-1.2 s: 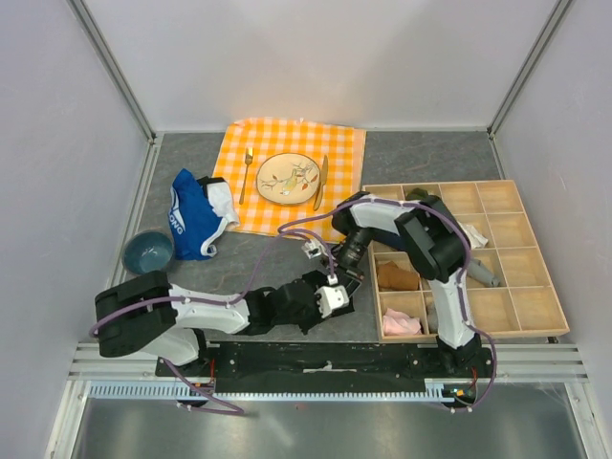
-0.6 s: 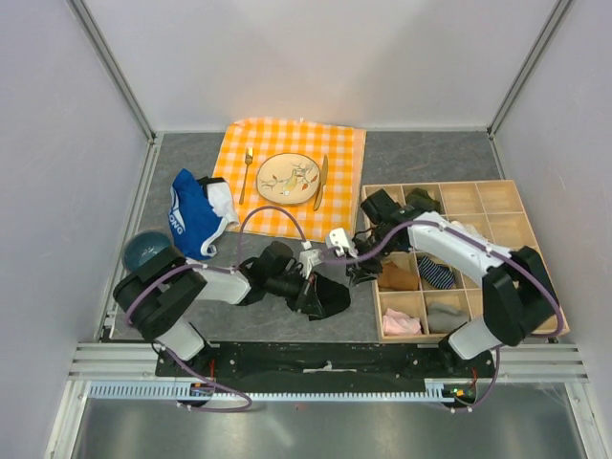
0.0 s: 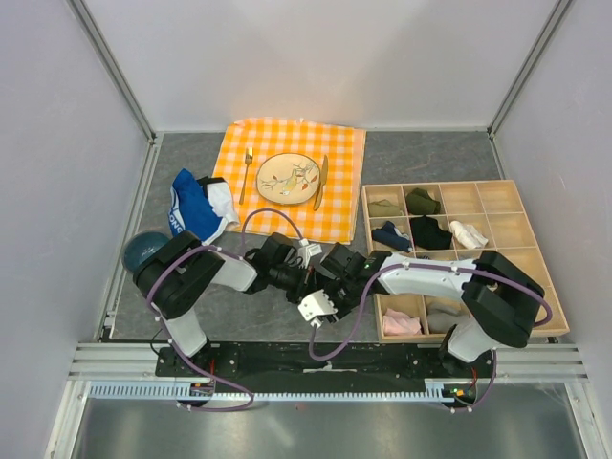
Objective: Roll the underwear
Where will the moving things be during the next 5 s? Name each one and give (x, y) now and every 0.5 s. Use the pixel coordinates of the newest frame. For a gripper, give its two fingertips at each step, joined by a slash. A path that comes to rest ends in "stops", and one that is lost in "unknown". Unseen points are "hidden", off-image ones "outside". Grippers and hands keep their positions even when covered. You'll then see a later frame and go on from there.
black underwear: (326, 297) (332, 297) (340, 302) (341, 303) (344, 306) (344, 308) (341, 305) (340, 304) (340, 304) (340, 306) (346, 309)
robot's left gripper: (324, 310)/(324, 310) (299, 294)/(305, 300) (312, 309)/(317, 327) (330, 309)/(333, 328) (338, 315)/(338, 315) (335, 318)/(335, 318) (337, 315)/(337, 315) (337, 313)/(337, 313) (315, 300)/(321, 304) (299, 296)/(311, 313) (313, 300)/(326, 318)
robot's right gripper: (336, 311)/(330, 301) (333, 302)/(331, 299) (343, 314)/(342, 313) (346, 317)/(345, 316) (348, 317)/(347, 315) (351, 260)/(350, 249) (348, 299)/(343, 289) (347, 313)/(341, 303) (340, 308)/(338, 304) (340, 310)/(338, 308) (347, 312)/(345, 310)

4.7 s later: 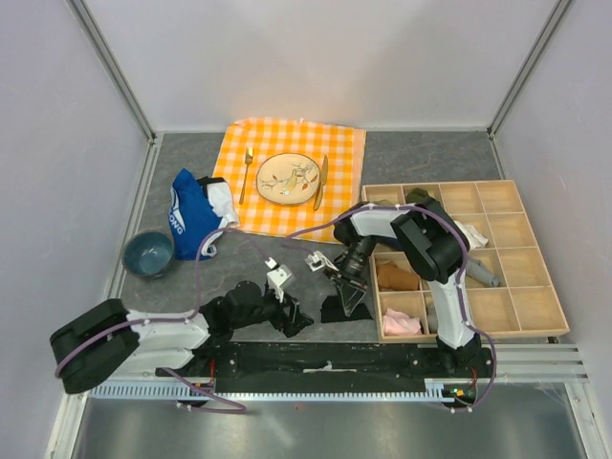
black underwear: (345, 309) (346, 309) (346, 309) (344, 310) (341, 308) (339, 303) (354, 255) (439, 203) (462, 196) stops
robot's left gripper: (298, 301)/(313, 318) (320, 302)/(330, 320) (332, 309)/(332, 309) (328, 310)/(328, 310) (325, 308)/(325, 308) (321, 307)/(321, 307) (306, 271)/(322, 288) (272, 257)/(292, 278) (262, 254)/(284, 276) (259, 255)/(282, 277) (240, 237)/(270, 252)
robot's right gripper: (345, 314)/(343, 312) (347, 312)/(345, 310) (348, 311)/(347, 310) (341, 293)/(336, 278) (336, 308)/(333, 294) (333, 310)/(333, 310) (341, 271)/(341, 271) (452, 184)/(452, 184) (459, 196)/(459, 196) (454, 203)/(463, 189) (461, 153)/(488, 131)

